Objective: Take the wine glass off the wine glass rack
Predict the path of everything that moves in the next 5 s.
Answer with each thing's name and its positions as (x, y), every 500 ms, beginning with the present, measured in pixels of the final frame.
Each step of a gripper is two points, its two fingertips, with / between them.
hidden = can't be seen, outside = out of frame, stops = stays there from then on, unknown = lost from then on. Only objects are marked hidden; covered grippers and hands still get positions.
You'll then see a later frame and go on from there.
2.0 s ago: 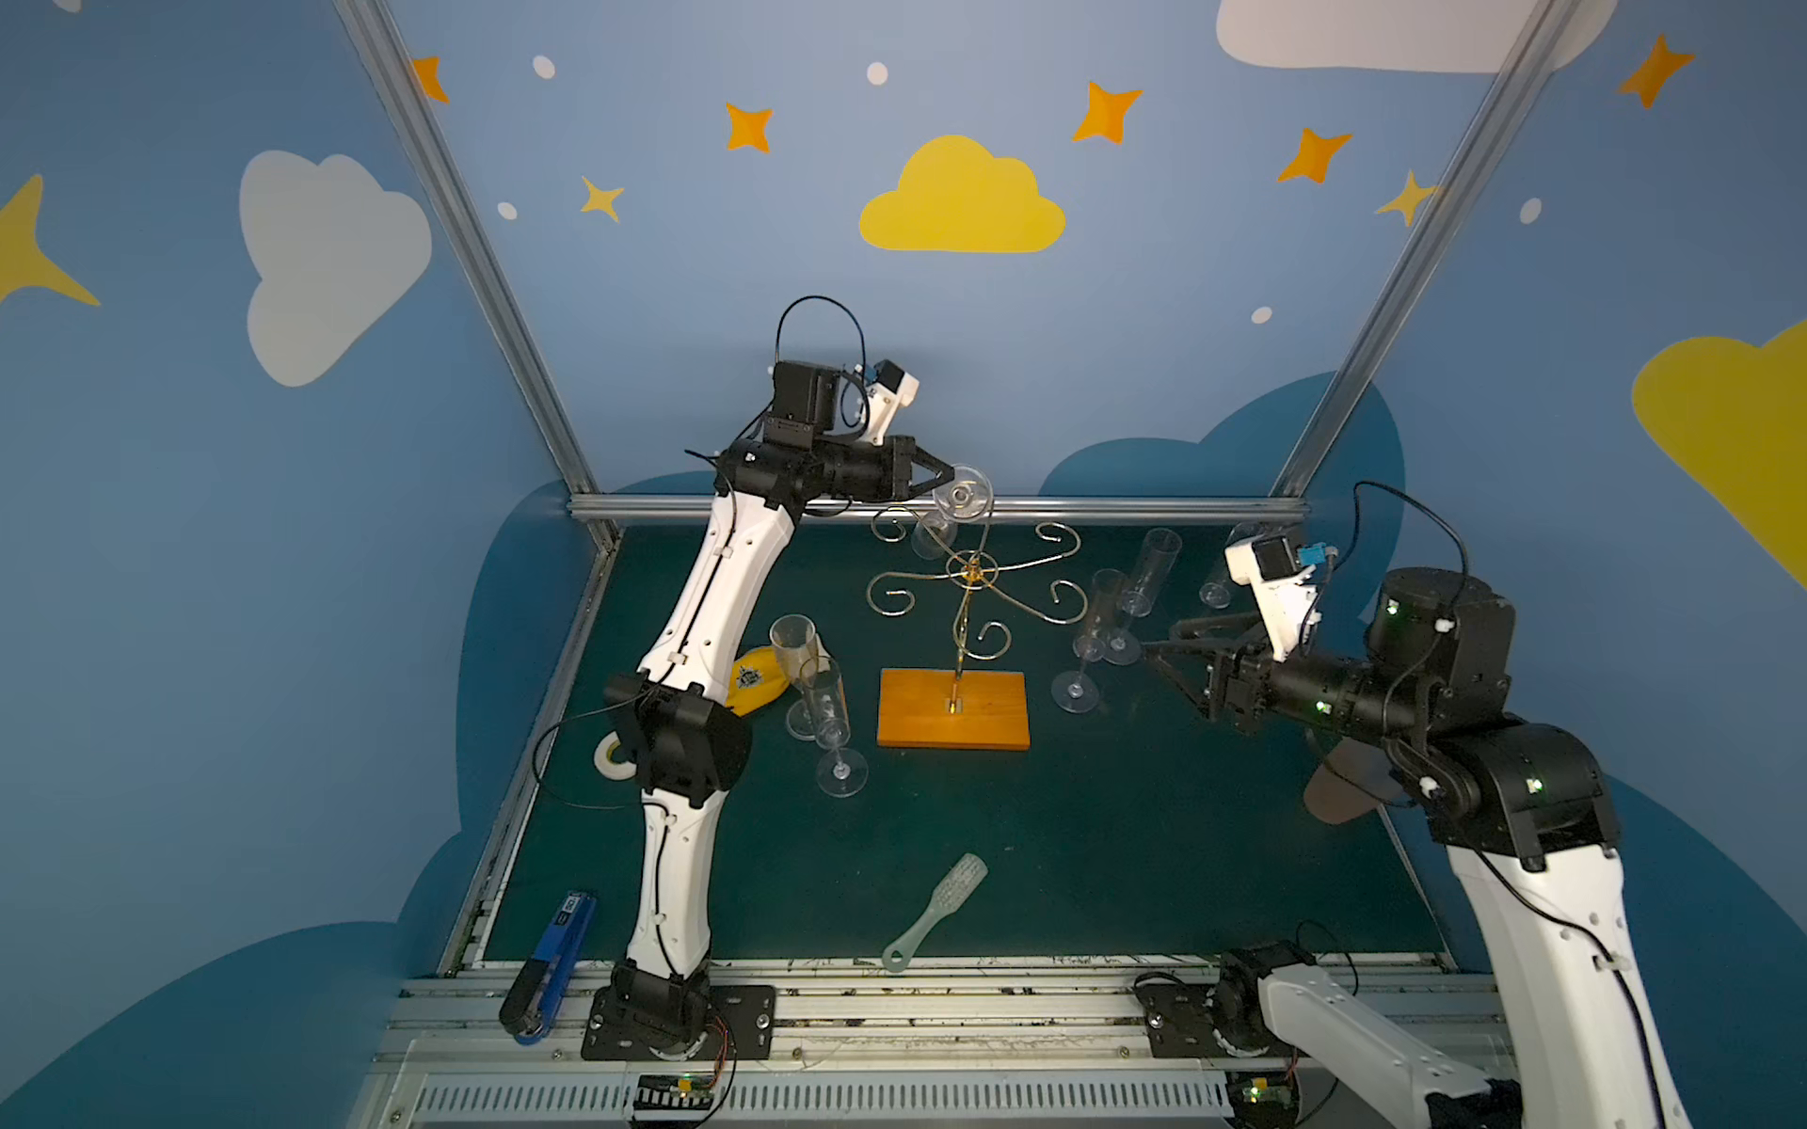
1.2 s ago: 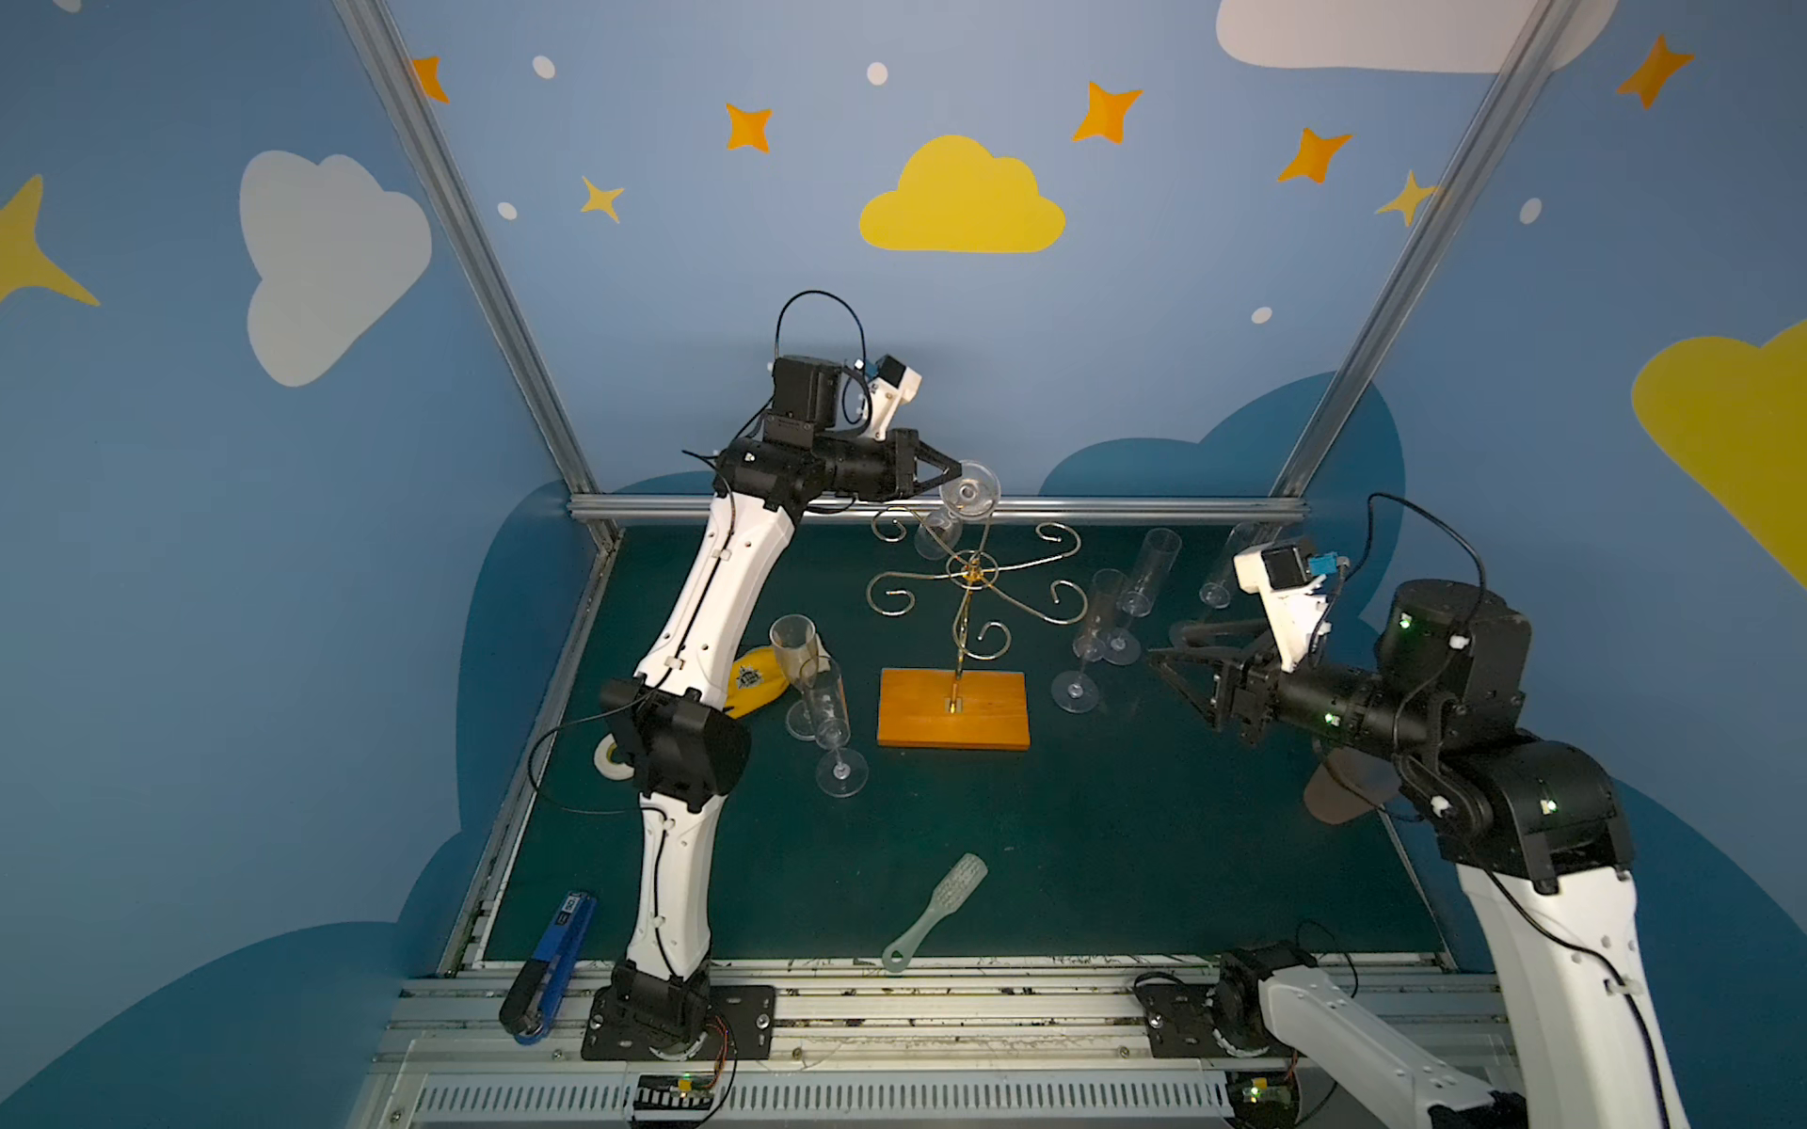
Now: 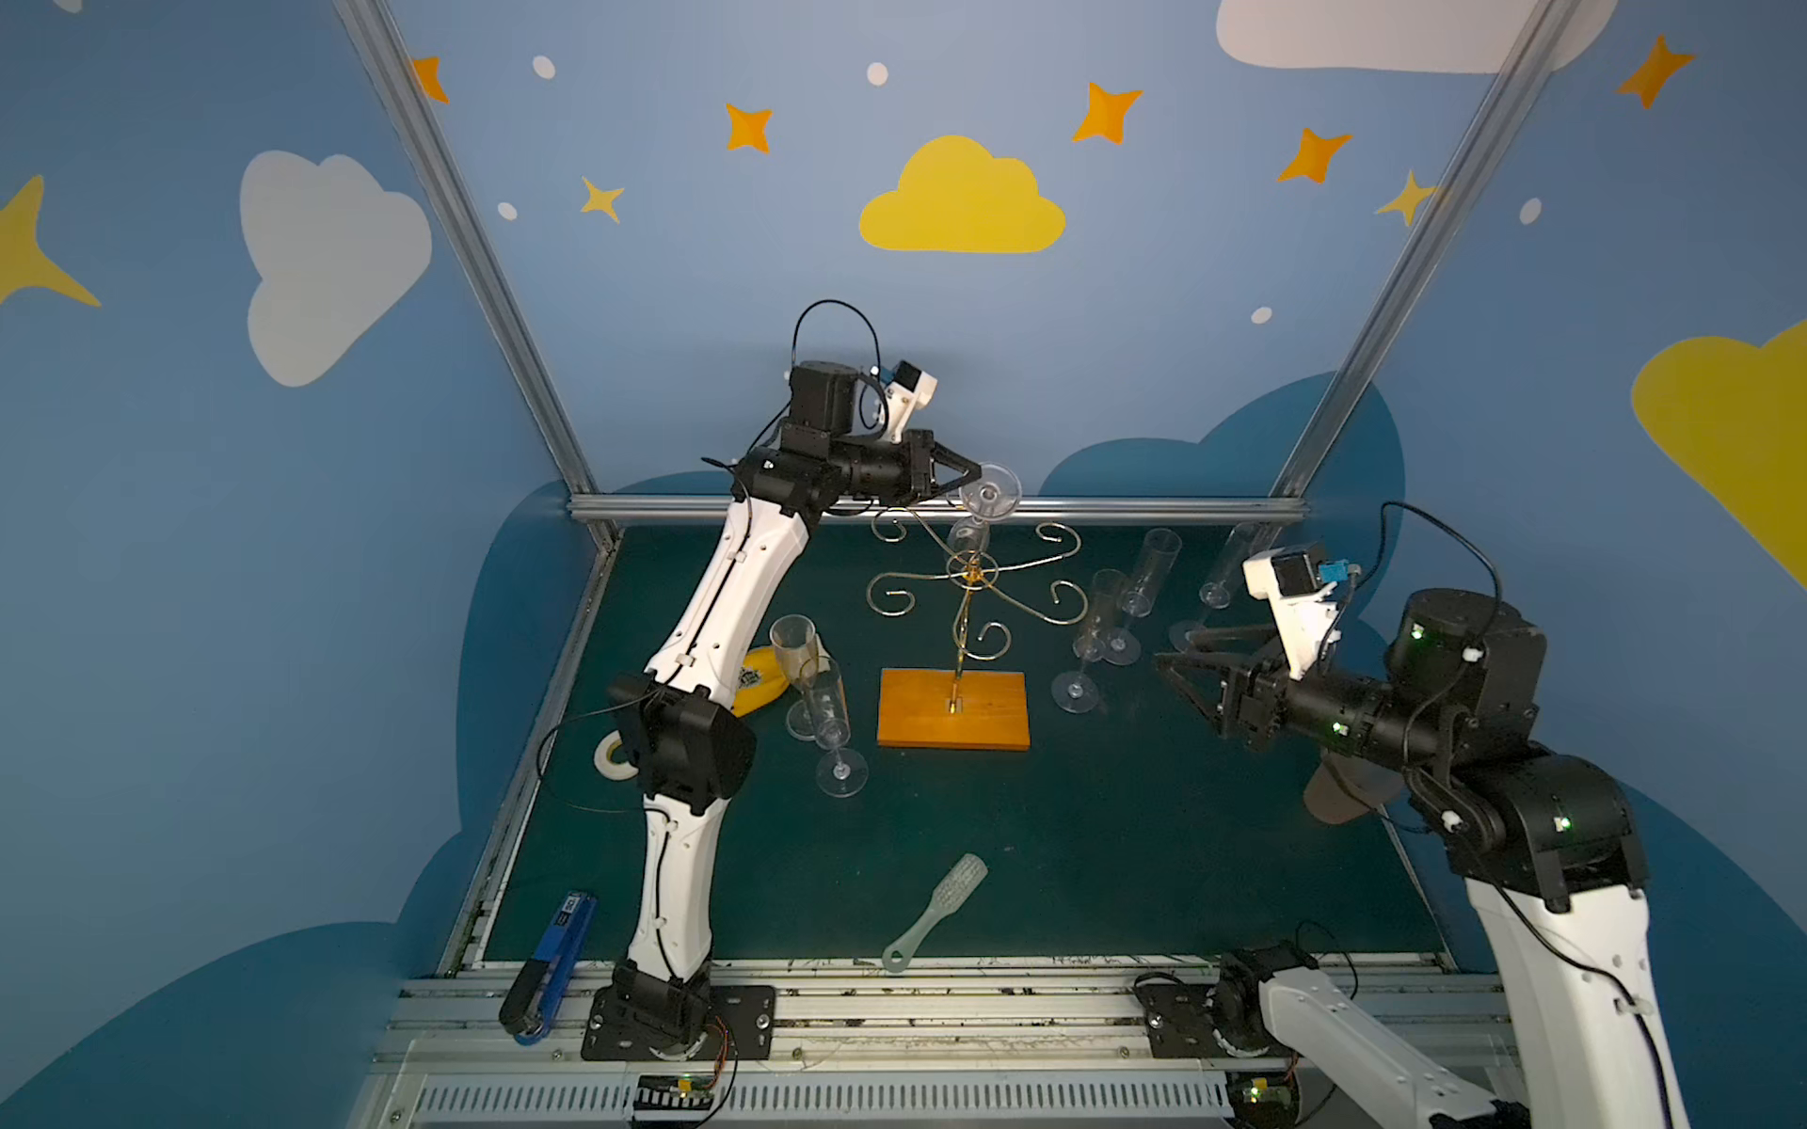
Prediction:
clear wine glass: (974, 522) (939, 520) (920, 507) (957, 506) (1041, 527) (1112, 540) (1128, 544) (1126, 545) (1111, 584) (1053, 632) (1012, 665)
left gripper: (982, 469)/(982, 477) (950, 465)/(950, 473) (933, 458)/(933, 467) (971, 506)/(971, 514) (1049, 603)/(1050, 612) (1111, 672)/(1114, 684) (1123, 676)/(1126, 688) (1116, 655)/(1131, 707) (992, 557)/(1033, 642) (969, 564)/(1013, 630) (976, 601)/(1012, 642)
right gripper: (1158, 658)/(1186, 632) (1158, 658)/(1186, 632) (1155, 650)/(1181, 628) (1147, 603)/(1168, 589) (1140, 580)/(1155, 572) (1130, 612)/(1141, 606) (1114, 633)/(1123, 625) (1108, 638)/(1116, 629) (1098, 663)/(1107, 656) (1054, 701)/(1063, 695) (1024, 728)/(1044, 701)

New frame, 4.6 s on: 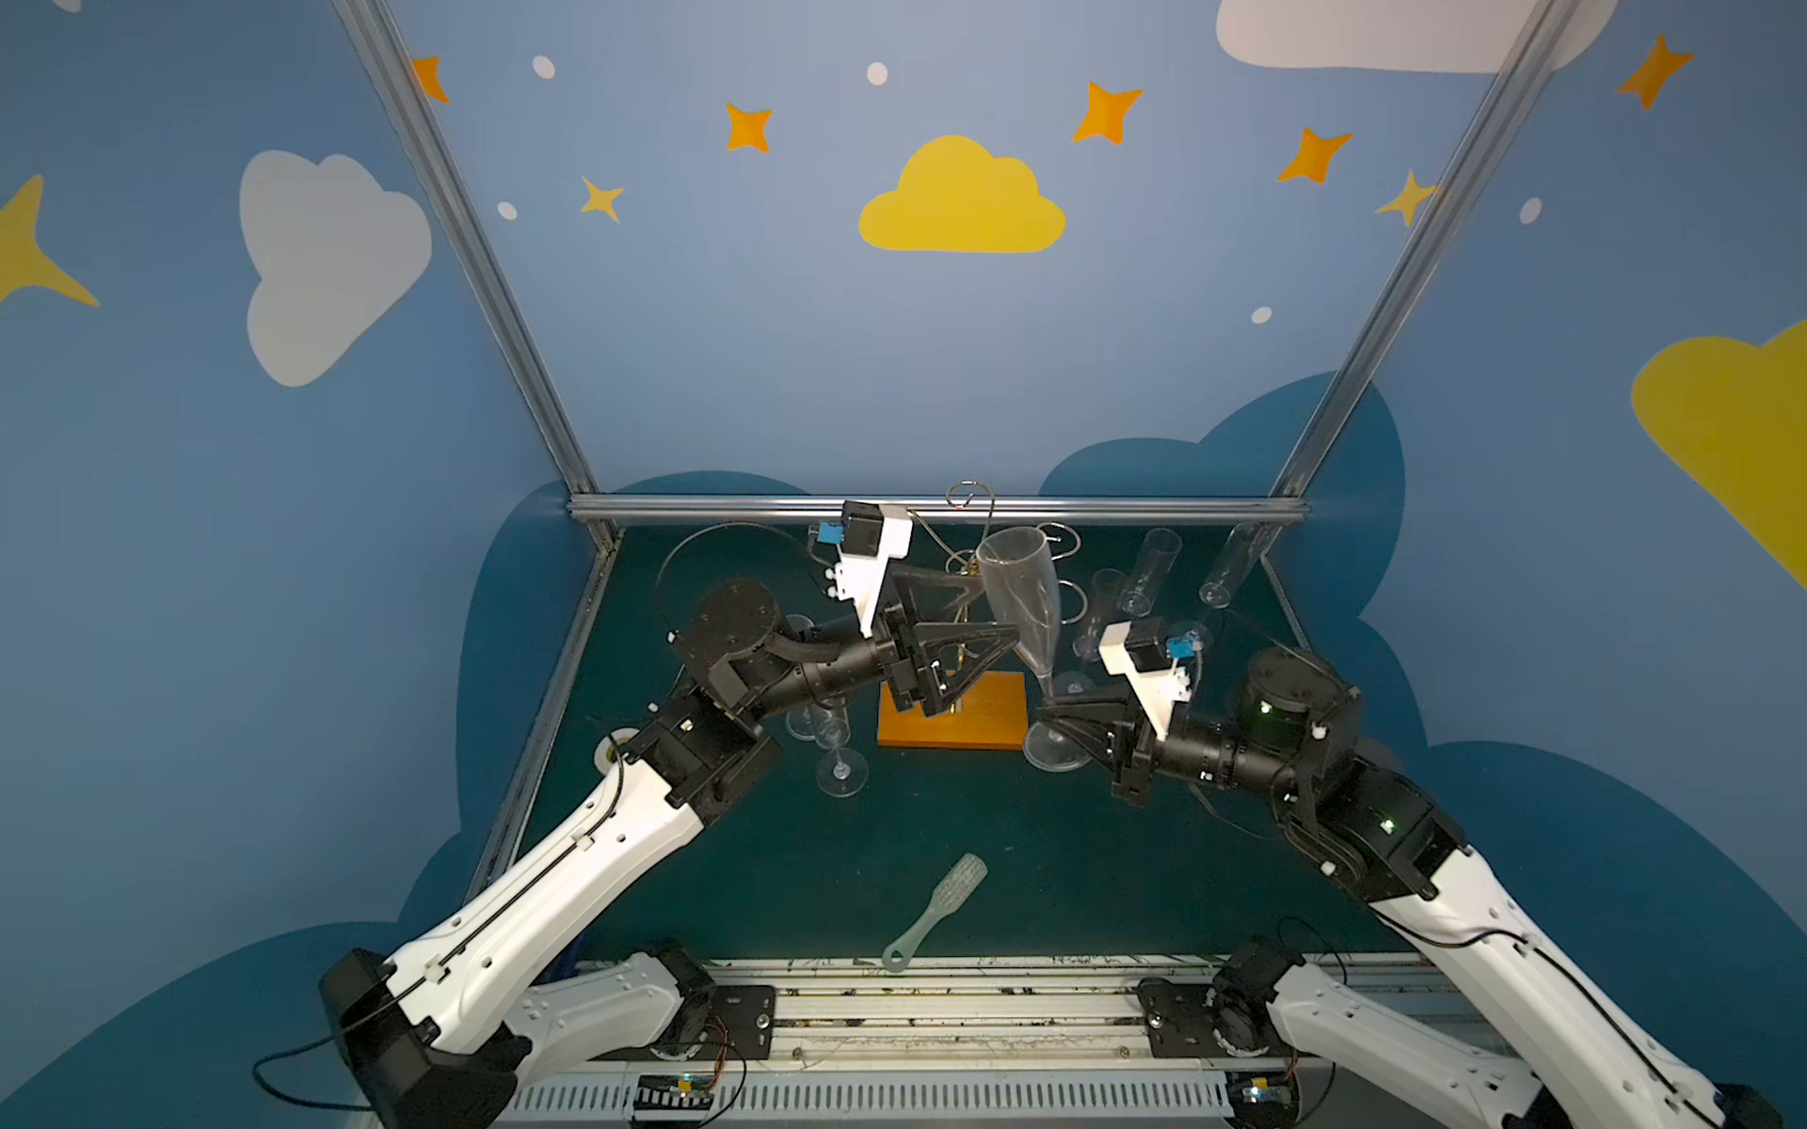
clear wine glass: (1033, 644) (1004, 673) (974, 703) (887, 767) (842, 786) (840, 787) stops
left gripper: (977, 579)/(1019, 635) (976, 609)/(1009, 644) (974, 640)/(999, 653) (893, 721)/(918, 727) (843, 749)/(875, 756) (838, 755)/(874, 766) (833, 762)/(875, 773) (817, 757)/(878, 780) (777, 716)/(860, 742) (732, 666)/(836, 692) (641, 644)/(759, 658)
right gripper: (1039, 711)/(1048, 706) (1018, 734)/(1042, 699) (998, 757)/(1037, 693) (1057, 728)/(1115, 658) (1068, 727)/(1133, 660) (1085, 728)/(1148, 666) (1092, 728)/(1155, 666) (1090, 731)/(1155, 668) (1108, 708)/(1183, 653) (1131, 680)/(1217, 632) (1177, 655)/(1282, 604)

